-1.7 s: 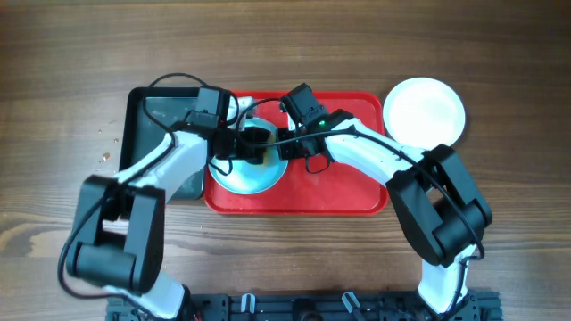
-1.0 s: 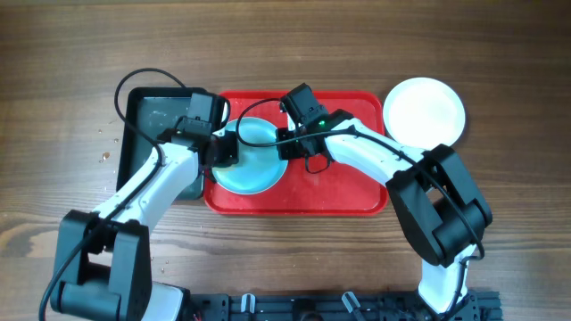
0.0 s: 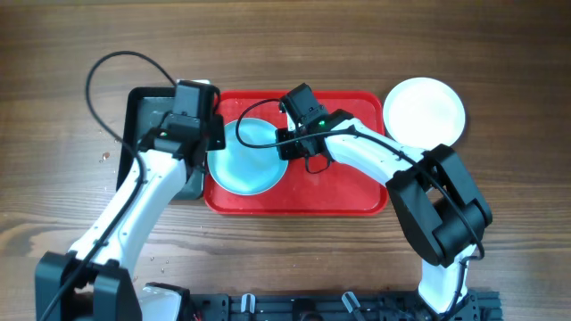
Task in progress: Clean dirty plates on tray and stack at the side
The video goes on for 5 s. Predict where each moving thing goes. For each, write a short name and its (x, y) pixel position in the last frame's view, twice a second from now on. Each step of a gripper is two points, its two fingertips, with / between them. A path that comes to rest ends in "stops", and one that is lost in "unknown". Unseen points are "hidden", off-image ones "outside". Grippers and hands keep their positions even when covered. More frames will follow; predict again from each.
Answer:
light blue plate: (247, 156) (249, 154) (251, 153) (233, 103) (191, 91) (153, 89) (143, 75) (173, 83) (297, 81) (407, 102) (428, 116)
robot's left gripper: (206, 127)/(206, 127) (133, 138)/(133, 138) (129, 137)/(129, 137) (126, 137)/(126, 137) (125, 138)/(125, 138) (125, 138)/(125, 138) (125, 138)/(125, 138) (125, 137)/(125, 137) (128, 136)/(128, 136) stops
robot's right gripper: (280, 148)/(289, 147) (281, 148)/(290, 147) (286, 145)/(287, 145) (290, 87)/(290, 87) (220, 104)/(221, 104) (194, 60)/(194, 60) (179, 52)/(179, 52) (212, 66)/(213, 65) (330, 59)/(330, 59) (479, 123)/(479, 123) (469, 131)/(470, 132)

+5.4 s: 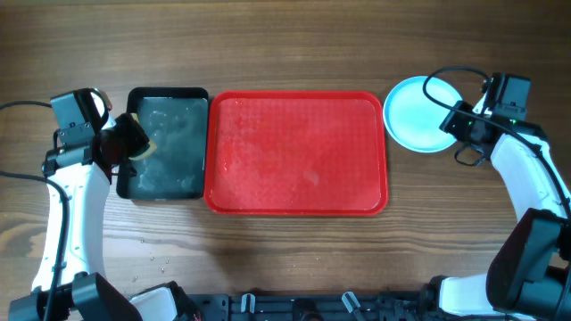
green and yellow sponge: (141, 138) (157, 136) (179, 136) stops
robot's left gripper: (136, 134)/(136, 134) (156, 133)/(156, 133) (173, 136)/(184, 134) (142, 104)/(184, 99) stops
robot's right gripper: (449, 119)/(469, 131) (413, 104)/(441, 125) (413, 104)/(441, 125) (413, 103)/(441, 124) (413, 103)/(441, 124) (412, 103)/(441, 123) (415, 88)/(456, 89) (432, 154)/(489, 143) (414, 162)/(476, 148) (420, 161)/(471, 162) (421, 161)/(472, 163)

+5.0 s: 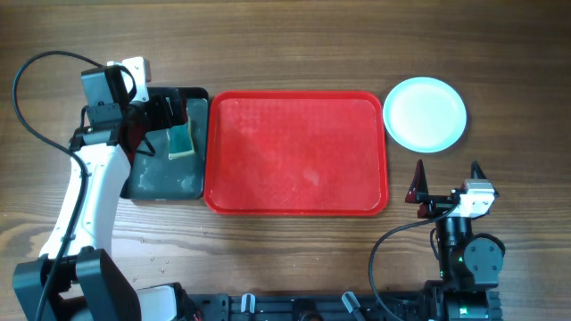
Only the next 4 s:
robot's left gripper: (143, 105)/(184, 99) (143, 105)/(184, 99) (134, 100)/(179, 95) (143, 171)/(190, 169) (132, 154)/(191, 164) (154, 167)/(202, 172) (136, 173)/(184, 167) stops

